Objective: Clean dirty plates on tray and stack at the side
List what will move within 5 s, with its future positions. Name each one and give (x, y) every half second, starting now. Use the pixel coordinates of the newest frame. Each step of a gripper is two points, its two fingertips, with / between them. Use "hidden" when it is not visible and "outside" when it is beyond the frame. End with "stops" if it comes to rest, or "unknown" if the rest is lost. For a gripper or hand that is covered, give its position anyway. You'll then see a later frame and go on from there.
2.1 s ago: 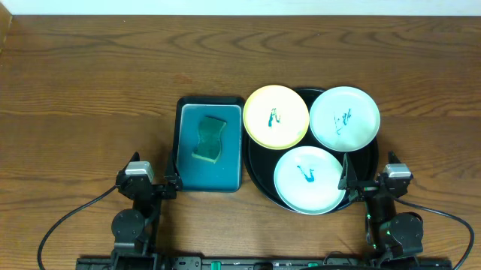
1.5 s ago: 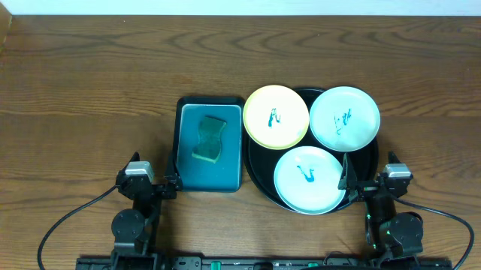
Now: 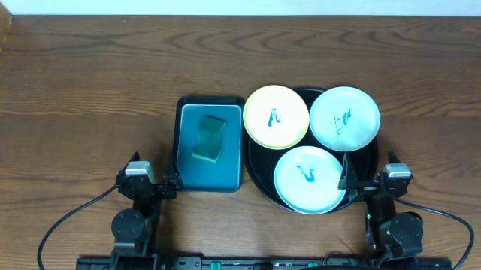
robot's left gripper: (139, 155)/(170, 153) (139, 155)/(170, 153) (139, 155)/(170, 153) (139, 154)/(170, 153) (144, 161)/(175, 159) (142, 150)/(174, 146) (142, 137)/(175, 132) (147, 145)/(179, 140) (147, 145)/(179, 140) (147, 144)/(179, 140) (152, 125)/(183, 121)
robot's right gripper: (347, 154)/(388, 153) (347, 154)/(388, 153) (347, 154)/(388, 153) (347, 154)/(388, 153) (347, 153)/(388, 152) (347, 152)/(387, 151) (336, 145)/(375, 143) (332, 143)/(370, 141) stops

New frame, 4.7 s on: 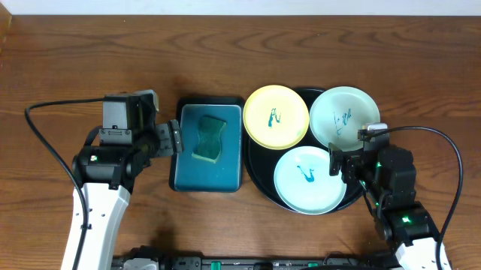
robot's left gripper: (147, 135)/(179, 131) (164, 117)/(194, 115) (188, 128)/(212, 128) (194, 133)/(216, 133) (201, 129)/(222, 131) (202, 128)/(223, 131) (202, 134)/(223, 137) (204, 137)/(214, 139) (201, 134)/(218, 137) (201, 135)/(218, 137) (203, 139)/(216, 141)

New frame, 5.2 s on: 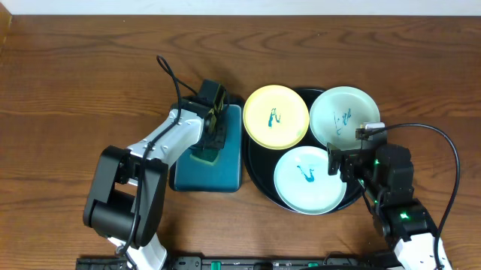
green and yellow sponge: (208, 142) (207, 142) (207, 137) (207, 133) (207, 130) (207, 126) (204, 126) (204, 130) stops
robot's left gripper: (204, 140)/(215, 142) (208, 142)/(210, 142) (206, 126)/(208, 127) (204, 125)/(207, 125) (204, 126)/(207, 126) (206, 123)/(208, 122) (204, 125)/(206, 125) (204, 128)/(206, 128) stops
robot's right gripper: (329, 144)/(366, 141) (329, 144)/(366, 141) (329, 145)/(366, 142) (328, 161)/(361, 158) (330, 162)/(366, 159) (330, 160)/(363, 158) (335, 157)/(366, 156) (335, 164)/(358, 163) (334, 170)/(346, 170) (332, 171)/(337, 171) (334, 171)/(334, 171)

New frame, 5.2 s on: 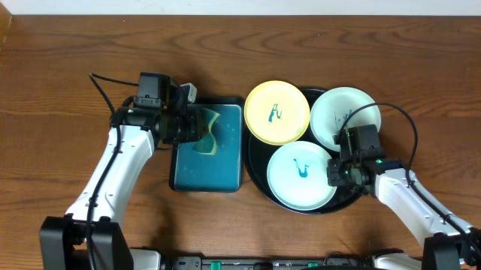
green and yellow sponge: (205, 131) (204, 130) (210, 133) (221, 137) (271, 126) (302, 157) (300, 164) (294, 162) (294, 172) (296, 180) (298, 184)
robot's left gripper: (204, 129)/(206, 129) (203, 127)/(205, 127) (206, 128)/(208, 129) (218, 132)/(220, 132) (273, 123)/(275, 123) (304, 155)/(306, 156) (302, 164)/(304, 165) (290, 159)/(292, 160) (296, 172)/(298, 173) (294, 172)/(295, 173) (300, 180)/(302, 180)

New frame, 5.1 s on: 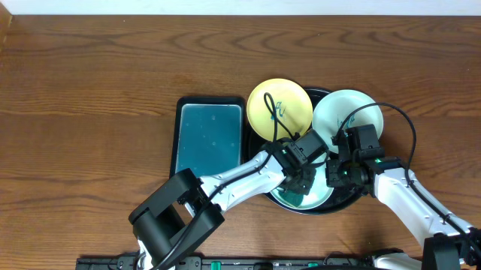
green and yellow sponge: (298, 184) (300, 172) (303, 174) (300, 185) (290, 168) (294, 170) (277, 167) (240, 148) (203, 128) (195, 131) (197, 139)
robot's left gripper: (298, 184)/(300, 185) (294, 172)/(296, 173) (298, 168)/(300, 168) (304, 191)/(306, 192) (282, 158)/(284, 159) (300, 165)/(303, 166) (284, 167)/(286, 168) (253, 141)/(256, 142) (201, 126)/(203, 125) (194, 129)/(196, 129) (196, 139)/(198, 138)

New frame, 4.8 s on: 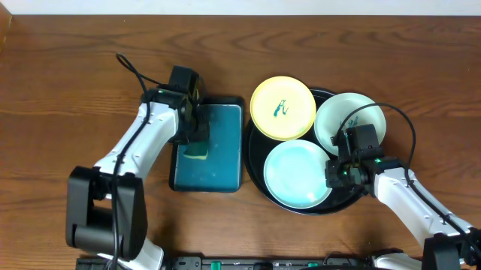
green and yellow sponge: (196, 137) (199, 142) (202, 145) (204, 148) (204, 146) (209, 138) (210, 144) (209, 145) stops
robot's left gripper: (195, 136)/(197, 136) (196, 142)/(202, 141) (191, 143)/(208, 141) (205, 147)/(209, 147) (206, 143)/(208, 143) (206, 137)/(209, 136) (202, 141)/(214, 140) (209, 146)/(210, 146) (206, 146)/(208, 146) (207, 148)/(208, 148) (207, 151)/(209, 150)

